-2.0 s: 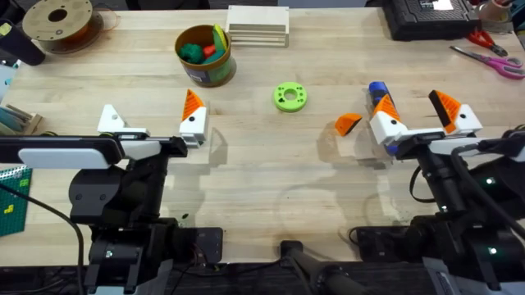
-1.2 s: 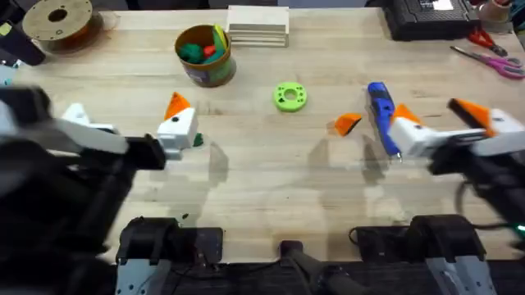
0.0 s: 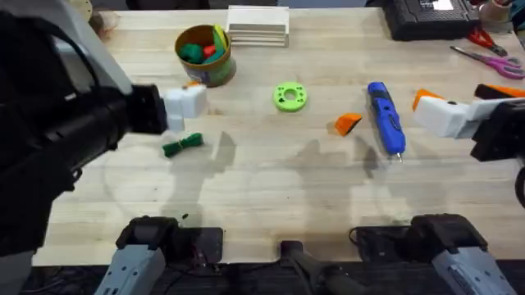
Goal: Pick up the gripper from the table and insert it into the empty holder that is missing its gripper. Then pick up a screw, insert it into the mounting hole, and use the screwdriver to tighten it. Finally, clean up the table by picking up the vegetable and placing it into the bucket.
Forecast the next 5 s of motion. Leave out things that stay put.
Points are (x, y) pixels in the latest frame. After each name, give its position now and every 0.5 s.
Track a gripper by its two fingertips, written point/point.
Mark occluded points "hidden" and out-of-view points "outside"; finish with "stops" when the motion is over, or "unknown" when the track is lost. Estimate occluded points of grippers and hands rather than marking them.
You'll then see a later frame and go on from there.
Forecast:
left gripper: (134, 70)/(197, 82) (144, 51)/(203, 56) (158, 65)/(223, 78) (172, 79)/(243, 101) (185, 93)/(263, 124) (189, 97)/(264, 127) (192, 100)/(264, 130) (201, 105)/(269, 139) (213, 110)/(277, 152) stops
right gripper: (421, 89)/(478, 86) (421, 89)/(478, 86) (421, 89)/(478, 86) (421, 89)/(478, 86) (421, 89)/(478, 86) (421, 89)/(478, 86) (421, 89)/(478, 86) (418, 89)/(475, 85) (412, 88)/(469, 85) (356, 122)/(386, 102) (337, 131)/(362, 109)

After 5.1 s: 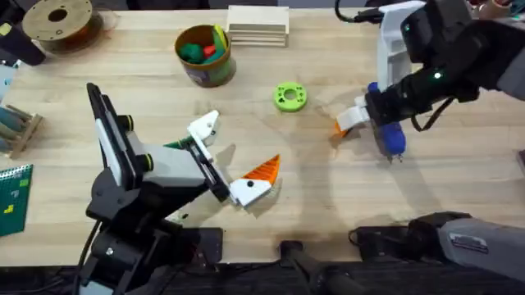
orange gripper fingertip: (348, 124) (348, 124) (348, 123) (331, 70) (266, 104) (242, 118) (235, 118) (230, 121) (222, 125) stops
left gripper: (216, 111)/(279, 154) (216, 111)/(279, 154) (216, 111)/(279, 154) (216, 111)/(279, 154) (216, 111)/(279, 154) (216, 111)/(279, 154) (216, 110)/(279, 154) (216, 110)/(278, 152) (220, 111)/(278, 151) (240, 111)/(275, 146) (242, 113)/(276, 149)
right gripper: (336, 131)/(361, 110) (337, 133)/(361, 114) (346, 126)/(354, 118) (335, 66)/(340, 70) (272, 96)/(277, 105) (249, 109)/(254, 119) (243, 109)/(249, 119) (237, 112)/(243, 121) (226, 116)/(232, 125) (219, 114)/(226, 124) (229, 86)/(237, 101)

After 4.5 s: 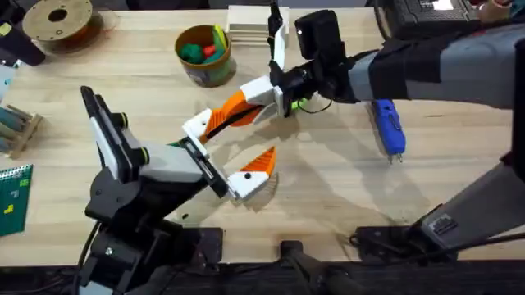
small black screw: hidden hidden hidden (281, 100) (281, 100) hidden hidden hidden hidden hidden (268, 79)
right gripper: (219, 114)/(226, 124) (229, 86)/(237, 101) (240, 58)/(249, 78) (255, 35)/(268, 59) (270, 69)/(293, 75) (269, 104)/(295, 93) (271, 110)/(292, 98) (274, 107)/(289, 99) (279, 102)/(284, 99) (278, 97)/(283, 94) (266, 78)/(271, 77)

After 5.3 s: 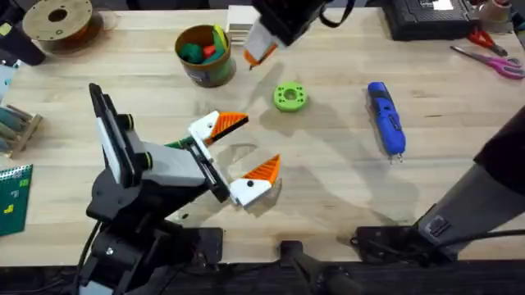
small black screw: (251, 67) (226, 96) (211, 115) (210, 119) (209, 123) (209, 125) (210, 125) (210, 125) (209, 125) (209, 125) (208, 120)
right gripper: (249, 65)/(254, 64) (224, 94)/(229, 94) (208, 113)/(213, 114) (207, 117)/(212, 118) (206, 121)/(211, 122) (206, 124)/(211, 124) (208, 123)/(212, 124) (207, 122)/(212, 123) (207, 123)/(212, 124) (206, 123)/(211, 124) (206, 118)/(211, 119)

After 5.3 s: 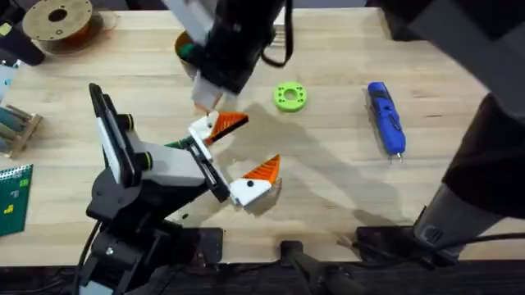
orange gripper fingertip: (226, 126) (226, 126) (226, 126) (226, 127) (226, 128) (226, 127) (229, 128) (234, 133) (239, 138) (242, 141) (242, 141)
small black screw: (208, 114) (211, 107) (210, 120) (210, 125) (211, 126) (210, 126) (212, 128) (216, 134) (220, 140) (223, 144) (223, 144)
left gripper: (248, 117)/(279, 154) (248, 117)/(279, 154) (248, 117)/(279, 154) (248, 118)/(279, 154) (249, 119)/(279, 154) (249, 118)/(279, 154) (250, 119)/(277, 152) (255, 125)/(272, 146) (259, 130)/(266, 140) (262, 134)/(263, 136) (262, 134)/(263, 136)
right gripper: (205, 111)/(210, 111) (209, 105)/(213, 104) (207, 118)/(213, 116) (203, 125)/(215, 118) (196, 138)/(216, 119) (223, 107)/(248, 82) (248, 98)/(276, 70) (270, 121)/(297, 94) (293, 143)/(319, 119) (320, 146)/(345, 125) (353, 121)/(378, 105)

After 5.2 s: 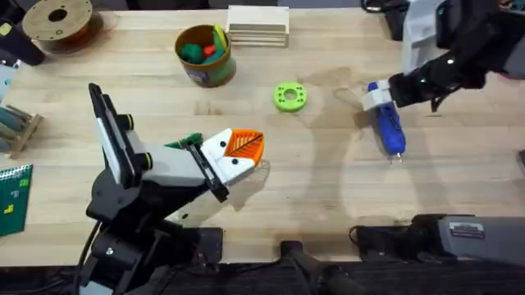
blue electric screwdriver: (386, 120) (386, 120) (386, 120) (393, 110) (403, 95) (407, 67) (346, 40) (258, 40) (225, 53) (219, 59) (218, 63)
right gripper: (366, 111)/(391, 97) (366, 110)/(389, 99) (365, 109)/(386, 101) (374, 97)/(393, 90) (388, 78)/(408, 72) (404, 36)/(422, 36) (343, 4)/(362, 5) (244, 5)/(264, 0) (203, 18)/(232, 0) (196, 26)/(227, 2) (195, 32)/(225, 3)

